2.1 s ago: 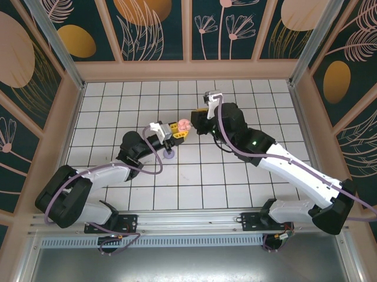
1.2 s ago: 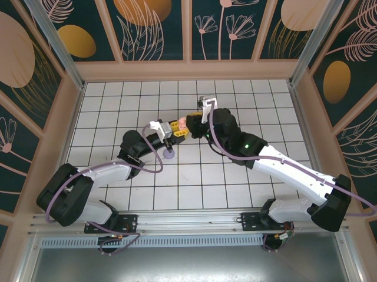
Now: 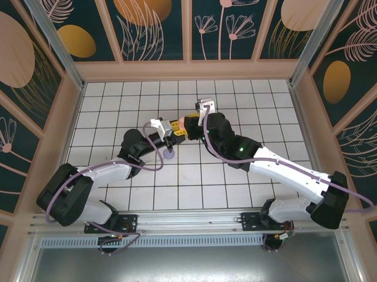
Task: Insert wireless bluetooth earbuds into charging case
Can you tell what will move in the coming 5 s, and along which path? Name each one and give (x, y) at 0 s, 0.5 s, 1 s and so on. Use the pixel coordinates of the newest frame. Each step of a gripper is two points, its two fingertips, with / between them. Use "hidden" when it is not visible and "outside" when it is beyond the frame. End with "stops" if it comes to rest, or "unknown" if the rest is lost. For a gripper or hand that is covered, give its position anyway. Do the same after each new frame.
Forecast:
pink charging case: (184, 123) (184, 123) (184, 123) (184, 122) (184, 121) (172, 127) (160, 126) stops
pink earbud: hidden hidden hidden hidden (183, 123) (173, 129) (161, 127) stops
robot's left gripper: (187, 122)/(189, 126) (188, 124)/(190, 128) (188, 124)/(190, 128) (187, 121)/(189, 125) (186, 120)/(189, 124) (174, 126)/(177, 130) (161, 125)/(164, 127) stops
robot's right gripper: (186, 116)/(189, 115) (186, 117)/(190, 117) (184, 120)/(188, 118) (177, 118)/(190, 114) (187, 104)/(202, 102) (205, 114)/(219, 116) (190, 127)/(199, 129) (180, 130)/(188, 131) (179, 133)/(186, 133) stops

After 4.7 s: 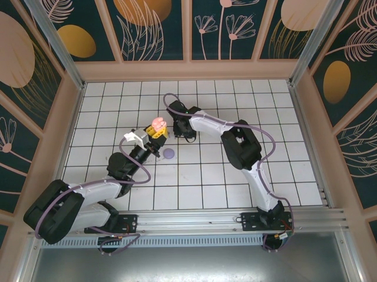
pink charging case: (159, 124) (161, 124) (162, 124) (165, 125) (174, 126) (180, 126) (181, 126) (181, 126) (181, 126) hidden hidden
pink earbud: (160, 125) (162, 125) (164, 125) (166, 126) (174, 127) (180, 128) (181, 128) hidden hidden hidden hidden
robot's left gripper: (160, 123)/(164, 126) (160, 123)/(164, 125) (161, 120)/(165, 123) (167, 124)/(170, 127) (176, 127)/(179, 131) (183, 125)/(185, 129) stops
robot's right gripper: (179, 134)/(184, 134) (181, 134)/(184, 134) (187, 132)/(189, 132) (198, 114)/(201, 114) (196, 101)/(199, 101) (182, 118)/(185, 116) (180, 119)/(183, 118) (179, 121)/(181, 120) (180, 121)/(183, 119) (178, 124)/(180, 122) (176, 127)/(179, 125)

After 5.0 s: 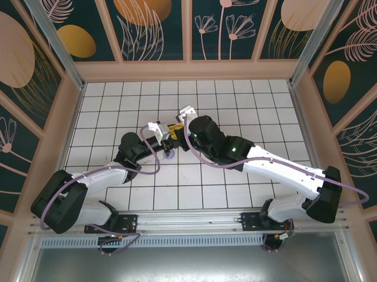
robot's right gripper: (176, 127)/(179, 125) (180, 121)/(182, 120) (183, 116)/(185, 115) (182, 120)/(183, 119) (182, 119)/(183, 119) (180, 120)/(181, 120) (181, 120)/(182, 119) (180, 122)/(181, 122) (178, 123)/(183, 120) (177, 123)/(184, 118) (176, 117)/(188, 111)

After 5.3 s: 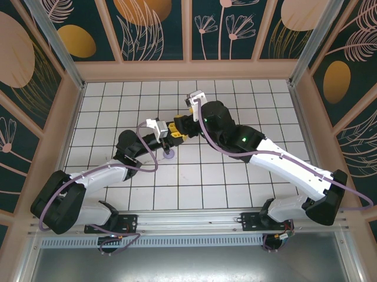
pink charging case: hidden (183, 126) (187, 127) (192, 132) (194, 134) (195, 133) hidden hidden hidden hidden (196, 132)
pink earbud: hidden (181, 129) (186, 130) (190, 134) hidden hidden hidden hidden hidden hidden hidden
robot's left gripper: (186, 124)/(188, 128) (187, 124)/(189, 128) (190, 128)/(192, 132) (194, 135)/(196, 138) (196, 133)/(198, 137) (197, 132)/(199, 135) stops
robot's right gripper: (176, 115)/(189, 109) (179, 111)/(193, 104) (197, 107)/(210, 105) (194, 120)/(203, 120) (187, 127)/(195, 127) (188, 128)/(195, 128) (187, 129)/(194, 129) (190, 127)/(198, 127) (187, 126)/(195, 126) (187, 126)/(194, 126) (190, 124)/(198, 123)

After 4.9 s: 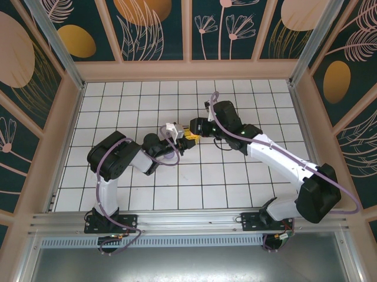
robot's right gripper: (190, 123)/(198, 123) (183, 124)/(191, 123) (182, 122)/(189, 122) (185, 123)/(192, 123) (192, 115)/(206, 116) (192, 125)/(207, 125) (189, 125)/(203, 125) (188, 126)/(203, 126) (190, 126)/(204, 126) (191, 126)/(205, 126) (194, 130)/(208, 130)

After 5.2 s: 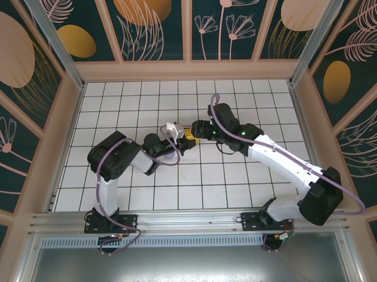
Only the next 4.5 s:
robot's left gripper: (198, 130)/(200, 134) (199, 131)/(200, 134) (199, 130)/(201, 133) (201, 129)/(203, 133) (203, 116)/(206, 117) (200, 131)/(203, 130) (201, 129)/(204, 128) (196, 128)/(205, 124) (186, 112)/(199, 109) (169, 102)/(185, 100)
robot's right gripper: (194, 127)/(208, 127) (202, 108)/(202, 108) (194, 118)/(195, 118) (202, 129)/(202, 129) (222, 131)/(224, 132) (220, 130)/(227, 132) (219, 129)/(229, 132) (218, 129)/(231, 132) stops

